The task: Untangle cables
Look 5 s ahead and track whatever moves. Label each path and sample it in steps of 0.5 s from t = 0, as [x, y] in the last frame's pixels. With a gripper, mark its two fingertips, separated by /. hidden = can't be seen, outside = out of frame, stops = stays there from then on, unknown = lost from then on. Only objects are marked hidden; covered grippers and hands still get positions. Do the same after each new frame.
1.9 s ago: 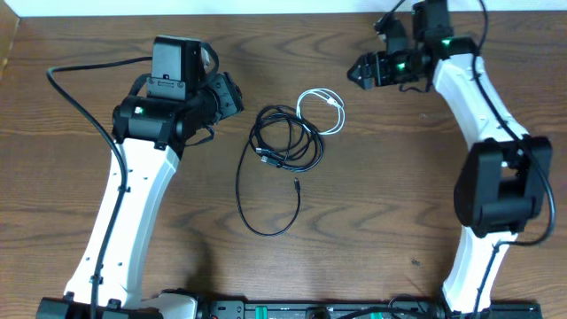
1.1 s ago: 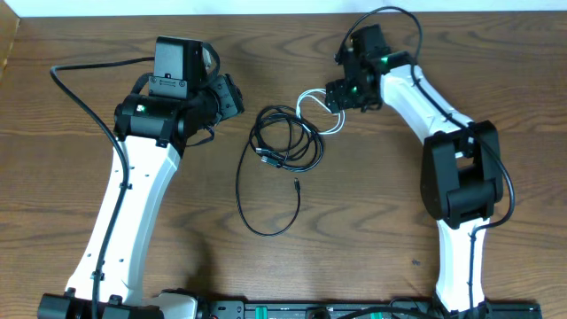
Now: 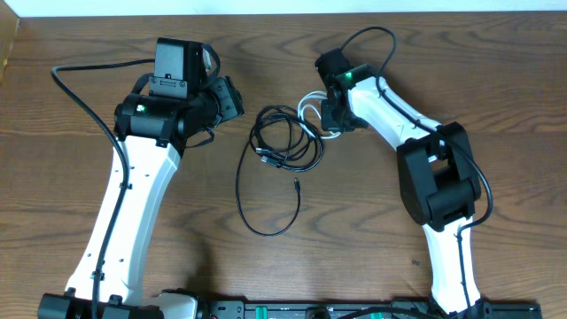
white coiled cable: [319, 114] [387, 88] [419, 80] [419, 80] [419, 80] [419, 80] [419, 80] [418, 81] [429, 82] [485, 86] [549, 99]
robot's right gripper: [342, 126]/[342, 126] [421, 80]/[421, 80] [542, 81]/[542, 81] [483, 72]/[499, 80] [386, 78]/[418, 73] [393, 84]/[425, 78] [392, 92]/[426, 86] [392, 104]/[422, 98] [413, 99]/[424, 97] [470, 89]/[476, 90] [542, 96]/[551, 101]

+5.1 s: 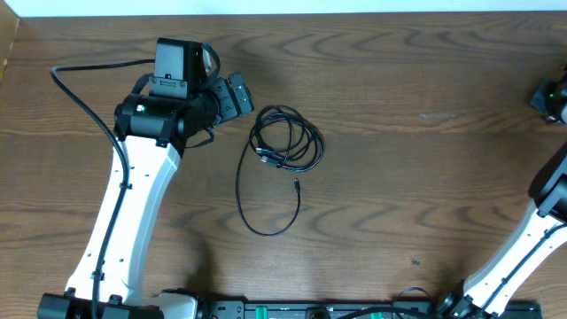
tangled black cables: [283, 152] [283, 152] [283, 152] [283, 152] [283, 152] [283, 152] [281, 153] [286, 147] [290, 140] [293, 132] [287, 119]
robot's left gripper: [207, 111]/[248, 94] [207, 111]/[248, 94] [207, 111]/[248, 94] [207, 110]/[248, 93] [215, 114]/[256, 98] [224, 121]/[259, 105] [224, 122]/[260, 105] [241, 112]/[275, 99] [270, 93]/[300, 82] [276, 87]/[301, 66] [279, 78]/[294, 48]
robot's right gripper: [546, 95]/[558, 101] [556, 56]/outside [458, 24]/[498, 34] [342, 76]/[378, 73] [320, 107]/[348, 105] [311, 130]/[323, 129] [309, 138]/[309, 138] [301, 101]/[301, 101] [303, 99]/[303, 99] [297, 85]/[297, 85] [289, 70]/[289, 70]

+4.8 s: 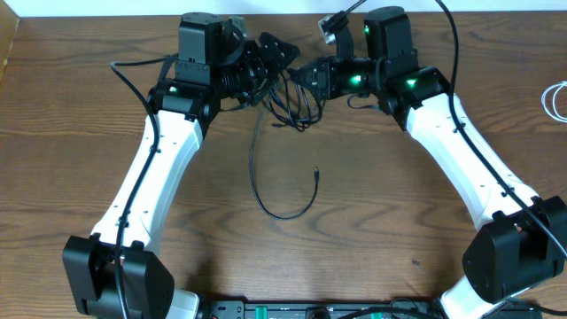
tangled black cables: [289, 122] [283, 115] [283, 95] [284, 90] [285, 86] [287, 88] [286, 89] [296, 93] [307, 97] [302, 109] [298, 128]
robot's left gripper: [279, 77]/[297, 50] [282, 68]/[292, 40] [288, 46]/[289, 45] [288, 47]/[289, 46] [298, 58]/[299, 58] [298, 64]/[299, 64] [298, 64]/[299, 64] [307, 69]/[308, 68] [275, 61]/[275, 60] [207, 50]/[207, 49] [190, 49]/[190, 48]
robot's right gripper: [292, 76]/[292, 76] [283, 74]/[283, 74] [282, 74]/[283, 74] [306, 71]/[319, 72] [306, 71]/[321, 70] [330, 62]/[343, 60] [304, 77]/[316, 72] [300, 72]/[309, 71] [374, 76]/[374, 76] [398, 113]/[398, 113] [384, 124]/[390, 125]

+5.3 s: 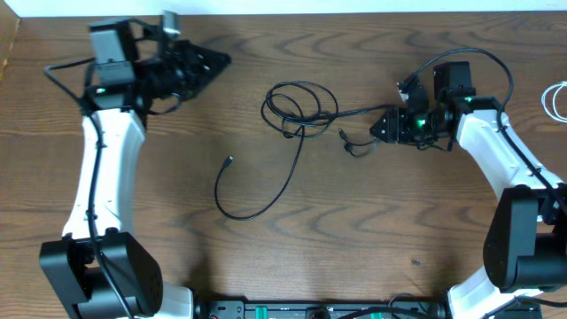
tangled black cables: [302, 135] [305, 136] [308, 137] [310, 138] [310, 138] [310, 138] [308, 136] [309, 137] [309, 137] [314, 142] [313, 148]
robot's left gripper: [232, 62]/[232, 61] [253, 90]/[261, 86] [260, 113]/[280, 107] [265, 123]/[287, 118] [273, 127]/[294, 123] [280, 129]/[282, 129] [295, 111]/[297, 111] [302, 100]/[303, 100] [302, 100]/[303, 100] [303, 93]/[305, 93] [247, 47]/[249, 47]
robot's right gripper: [370, 131]/[387, 133] [375, 128]/[411, 133] [370, 124]/[406, 127] [368, 123]/[403, 126] [368, 122]/[403, 125] [366, 121]/[401, 124] [330, 115]/[362, 112] [319, 106]/[348, 106] [312, 103]/[337, 108] [322, 121]/[322, 121] [337, 126]/[337, 126]

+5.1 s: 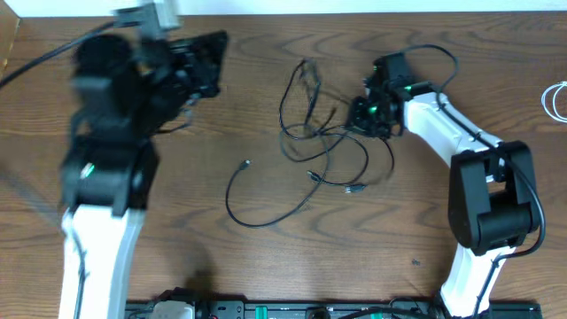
tangled black cables: [313, 149] [327, 140] [326, 139] [325, 138] [325, 138] [325, 139] [322, 145] [320, 156] stops
robot's left gripper: [224, 36]/[226, 36] [226, 57]/[227, 56] [271, 77]/[272, 77] [305, 71]/[324, 68] [310, 76]/[329, 72] [317, 73]/[333, 70] [321, 87]/[322, 87] [338, 103]/[339, 103] [334, 101]/[335, 102] [337, 105]/[338, 105] [313, 85]/[314, 85]
robot's right gripper: [347, 126]/[347, 126] [358, 120]/[358, 120] [366, 97]/[366, 97] [369, 106]/[385, 103] [371, 108]/[392, 106] [371, 110]/[392, 107] [371, 107]/[393, 104] [367, 89]/[390, 85] [353, 89]/[374, 81] [332, 79]/[350, 72] [350, 89]/[361, 92]

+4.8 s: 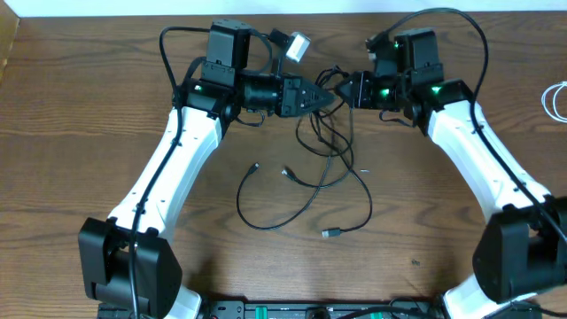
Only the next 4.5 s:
tangled black cables: [319, 157] [326, 157] [342, 153] [342, 153] [342, 153] [340, 156] [340, 156] [334, 153] [324, 156] [317, 156]
robot's left gripper: [330, 96]/[331, 96] [270, 70]/[271, 70] [250, 78]/[251, 77] [267, 85]/[268, 85] [267, 85]/[268, 84] [267, 85]/[268, 84] [267, 85]/[268, 84] [267, 81]/[269, 81] [269, 80]/[275, 79] [317, 79]/[333, 76]
robot's right gripper: [341, 89]/[352, 91] [380, 94]/[391, 98] [395, 97]/[407, 102] [373, 88]/[394, 89] [366, 112]/[381, 106] [372, 114]/[375, 113] [373, 118]/[380, 115] [368, 109]/[368, 109] [348, 98]/[348, 98] [337, 98]/[337, 98]

